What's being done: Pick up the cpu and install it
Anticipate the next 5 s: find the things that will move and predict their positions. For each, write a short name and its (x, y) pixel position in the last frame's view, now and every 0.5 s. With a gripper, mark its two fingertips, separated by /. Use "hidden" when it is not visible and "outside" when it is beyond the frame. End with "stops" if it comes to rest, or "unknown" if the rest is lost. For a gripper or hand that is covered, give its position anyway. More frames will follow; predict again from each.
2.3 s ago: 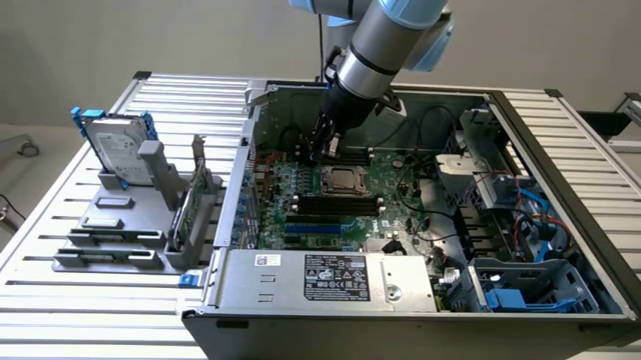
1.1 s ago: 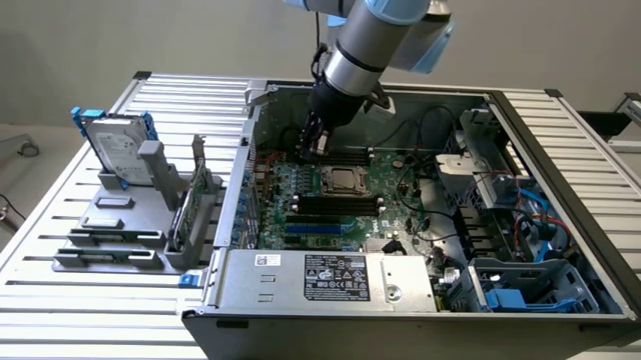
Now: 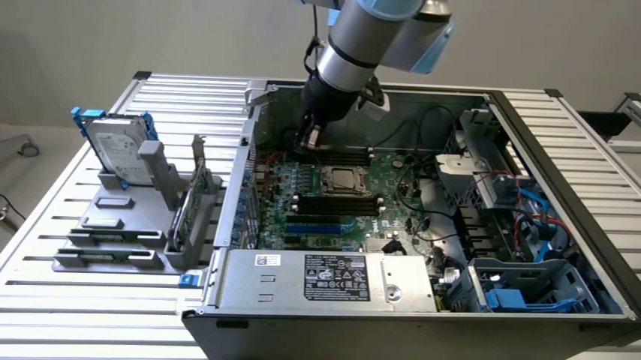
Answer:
gripper: (296, 156)/(296, 155) (297, 154)/(297, 153) (298, 152)/(298, 152) (299, 151)/(299, 150) (302, 149)/(302, 149) (304, 148)/(304, 148) stops

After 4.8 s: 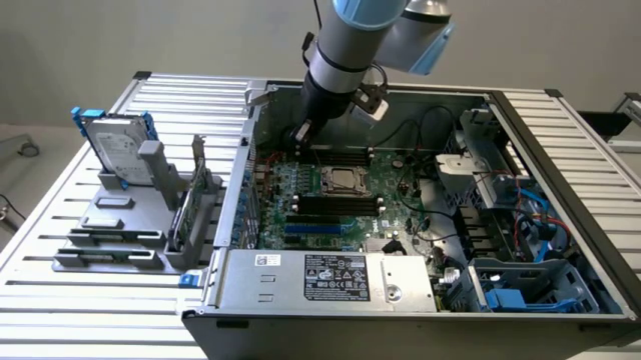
thin metal CPU socket lever: (316, 156) (317, 156) (318, 155) (320, 155) (325, 155) (335, 156) stops
gripper: (305, 145)/(306, 144) (304, 144)/(305, 144) (306, 144)/(306, 143) (309, 143)/(309, 143) (313, 142)/(313, 142) (318, 142)/(318, 141) (322, 142)/(322, 142) (324, 145)/(324, 144) (327, 148)/(327, 148) (328, 152)/(328, 152) (327, 156)/(328, 155)

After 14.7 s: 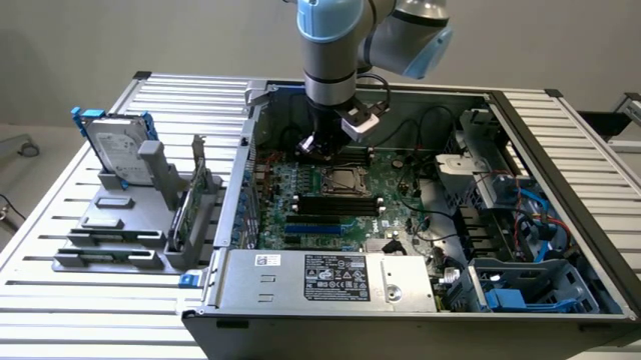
gripper: (332, 162)/(332, 162) (333, 162)/(333, 162) (334, 162)/(335, 162) (336, 162)/(336, 162) (337, 162)/(337, 162) (339, 162)/(339, 162) (340, 162)/(340, 162) (341, 162)/(342, 162) stops

